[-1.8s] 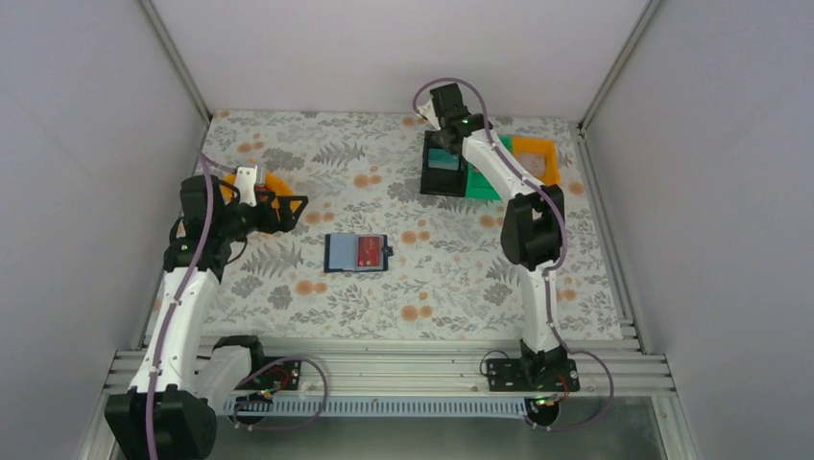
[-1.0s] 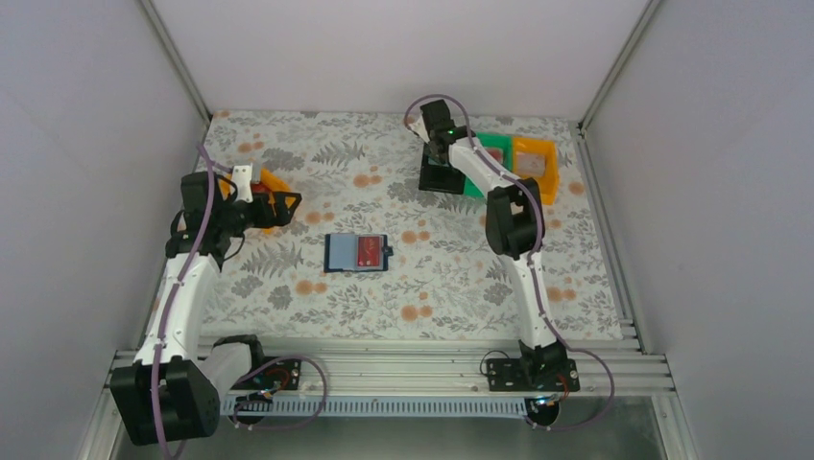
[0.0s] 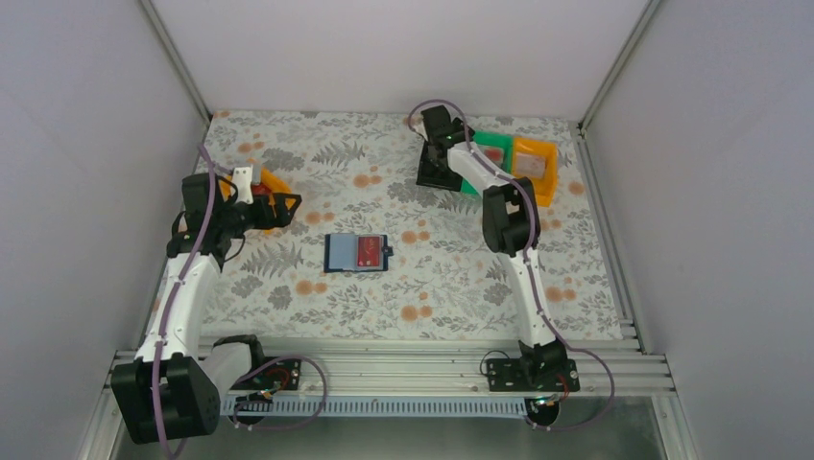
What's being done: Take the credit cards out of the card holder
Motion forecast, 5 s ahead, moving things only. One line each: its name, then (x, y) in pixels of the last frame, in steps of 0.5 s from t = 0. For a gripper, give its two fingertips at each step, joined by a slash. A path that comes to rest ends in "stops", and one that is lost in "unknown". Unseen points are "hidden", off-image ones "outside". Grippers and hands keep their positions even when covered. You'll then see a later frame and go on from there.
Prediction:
blue card holder: (357, 253) (357, 253) (357, 253) (357, 253) (357, 253) (357, 253) (360, 253) (361, 234) (362, 214) (361, 198) (359, 197)
red credit card: (369, 252) (369, 252) (369, 252) (369, 252) (369, 252) (369, 252) (370, 252) (372, 234) (375, 216) (376, 201) (376, 201)
robot's left gripper: (269, 199)/(300, 198) (271, 199)/(301, 198) (272, 199)/(301, 198) (278, 216)/(306, 213) (304, 246)/(328, 240) (318, 253)/(341, 245) (342, 252)/(353, 251) (352, 246)/(353, 246) (350, 188)/(351, 190) (349, 194)/(349, 196) (346, 196)/(347, 201)
robot's right gripper: (443, 153)/(464, 128) (438, 158)/(460, 133) (425, 132)/(449, 112) (415, 132)/(428, 128) (358, 238)/(371, 233) (370, 255)/(388, 249) (368, 252)/(384, 248) (377, 246)/(398, 239) (395, 214)/(409, 187) (382, 219)/(388, 193) (381, 206)/(381, 203)

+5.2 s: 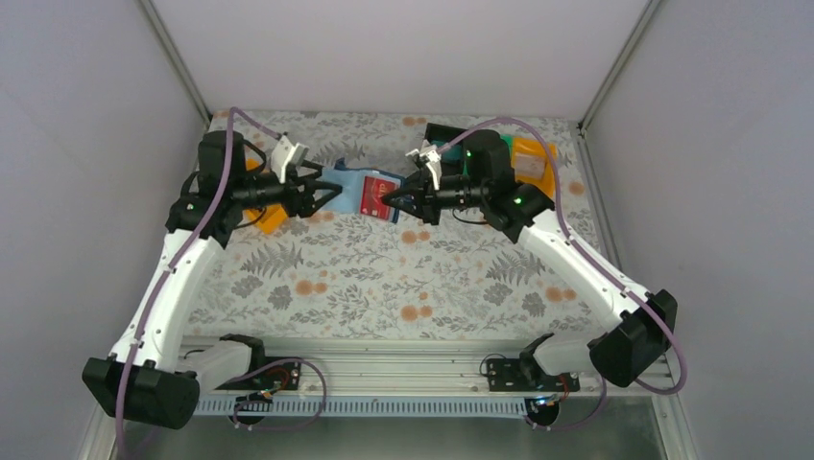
blue card holder: (360, 193) (378, 184) (362, 194) (350, 201) (350, 202) (350, 202) (353, 202) (355, 203) (359, 195) (362, 187) (362, 185)
red credit card: (378, 197) (390, 189) (373, 198) (360, 205) (360, 205) (360, 205) (363, 206) (367, 207) (372, 201) (377, 195) (376, 195)
robot's left gripper: (325, 171)/(340, 188) (334, 175)/(340, 185) (346, 191)/(348, 193) (346, 192)/(349, 199) (348, 195)/(351, 203) (348, 195)/(351, 203) (353, 192)/(353, 192) (351, 202)/(351, 202) (354, 207)/(355, 216) (362, 197)/(362, 205) (362, 188)/(362, 201)
robot's right gripper: (382, 198)/(383, 196) (392, 188)/(394, 187) (365, 202)/(366, 200) (362, 206)/(363, 204) (363, 206)/(363, 204) (363, 207)/(364, 205) (365, 206)/(366, 203) (370, 212)/(371, 209) (374, 206)/(374, 203) (378, 199)/(379, 196) (378, 197)/(379, 194)

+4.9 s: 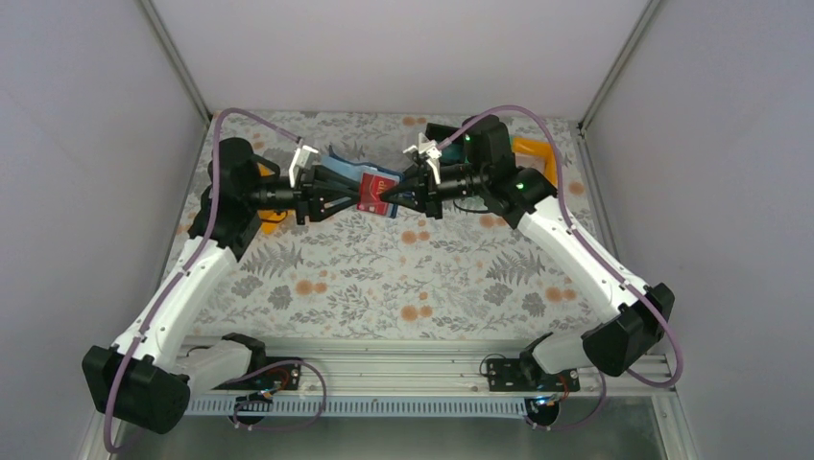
blue card holder: (361, 184) (364, 189) (366, 199) (360, 206) (363, 216) (365, 222) (363, 216) (361, 214) (364, 214) (367, 195) (360, 183)
red credit card: (375, 194) (378, 197) (380, 204) (374, 211) (381, 220) (383, 226) (382, 217) (380, 214) (381, 217) (381, 200) (371, 187)
robot's left gripper: (361, 189)/(361, 198) (365, 192)/(366, 207) (368, 199)/(368, 199) (356, 205)/(356, 205) (338, 179)/(352, 209) (349, 202)/(350, 227) (349, 216)/(349, 216) (347, 214)/(347, 215) (347, 215)/(347, 216) (317, 177)/(337, 194) (340, 193)/(344, 203)
robot's right gripper: (378, 197)/(379, 195) (380, 200)/(380, 197) (382, 206)/(382, 203) (378, 213)/(379, 211) (385, 218)/(385, 215) (388, 228)/(388, 225) (385, 216)/(387, 198) (387, 223)/(386, 205) (391, 226)/(391, 223) (394, 202)/(395, 200) (374, 194)/(375, 193)

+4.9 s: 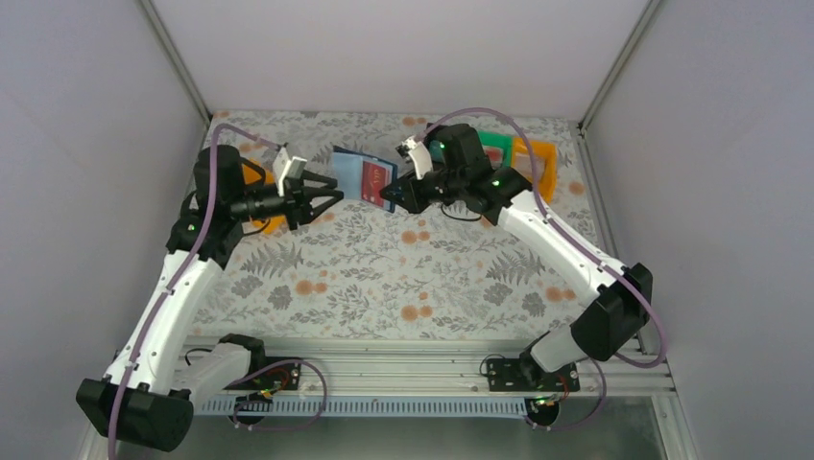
blue card holder: (364, 179) (342, 199) (344, 202) (345, 204) (347, 209) (350, 218) (356, 220) (361, 219) (366, 235) (372, 262) (373, 277)
red credit card: (375, 183) (352, 203) (354, 206) (355, 209) (357, 215) (359, 224) (359, 225) (359, 225) (352, 220) (338, 210) (328, 202)
robot's left gripper: (337, 185)/(342, 194) (339, 194)/(343, 204) (339, 196)/(343, 207) (344, 201)/(345, 206) (346, 210)/(346, 210) (346, 221)/(346, 221) (345, 219)/(345, 219) (347, 220)/(348, 226) (352, 223)/(352, 223) (322, 200)/(322, 200) (323, 200)/(323, 200)
robot's right gripper: (381, 192)/(383, 191) (360, 212)/(361, 210) (365, 218)/(366, 216) (364, 220)/(364, 217) (365, 223)/(366, 217) (372, 228)/(372, 222) (379, 222)/(379, 220) (386, 224)/(386, 223) (386, 223)/(385, 221) (412, 240)/(412, 239) (390, 271)/(391, 271)

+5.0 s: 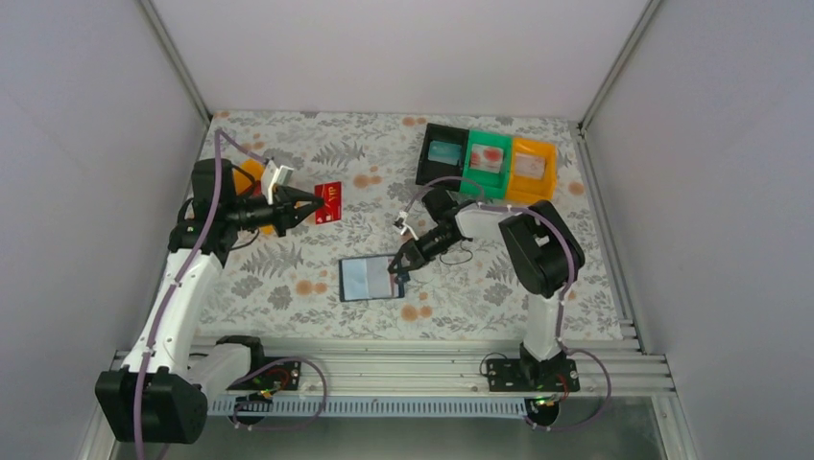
red credit card: (328, 202) (339, 217) (348, 230) (369, 198) (380, 165) (377, 141) (376, 143) (374, 144) hidden (257, 193) (256, 194)
robot's left gripper: (323, 200)/(323, 200) (324, 204)/(325, 204) (343, 227)/(343, 227) (345, 222)/(345, 229) (344, 142)/(359, 172) (370, 139)/(378, 170) (371, 141)/(376, 160) (372, 150)/(372, 150) (334, 157)/(334, 157) (251, 169)/(251, 169) (254, 174)/(254, 174)
robot's right gripper: (389, 271)/(391, 270) (398, 227)/(417, 217) (348, 223)/(352, 193) (351, 219)/(352, 218) (388, 149)/(388, 149) (381, 138)/(381, 138) (379, 138)/(380, 139) (378, 141)/(379, 142) (400, 123)/(412, 155) (426, 128)/(453, 151) (429, 138)/(459, 158)

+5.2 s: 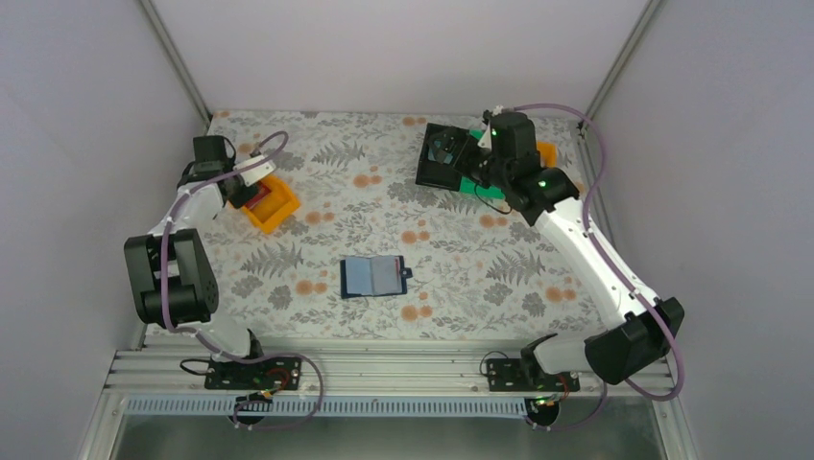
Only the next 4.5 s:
robot's left gripper: (249, 182)/(249, 182) (255, 186)/(255, 186) (255, 191)/(255, 191) (248, 177)/(262, 197) (254, 151)/(271, 172) (319, 186)/(338, 205) (341, 246)/(361, 253) (346, 259)/(366, 262) (357, 266)/(367, 267) (343, 242)/(358, 250)
robot's right gripper: (432, 137)/(462, 157) (435, 137)/(464, 157) (436, 138)/(465, 158) (439, 139)/(466, 160) (440, 139)/(468, 157) (396, 238)/(412, 240) (395, 264)/(410, 263) (393, 265)/(406, 264) (391, 264)/(403, 264) (388, 258)/(402, 256)

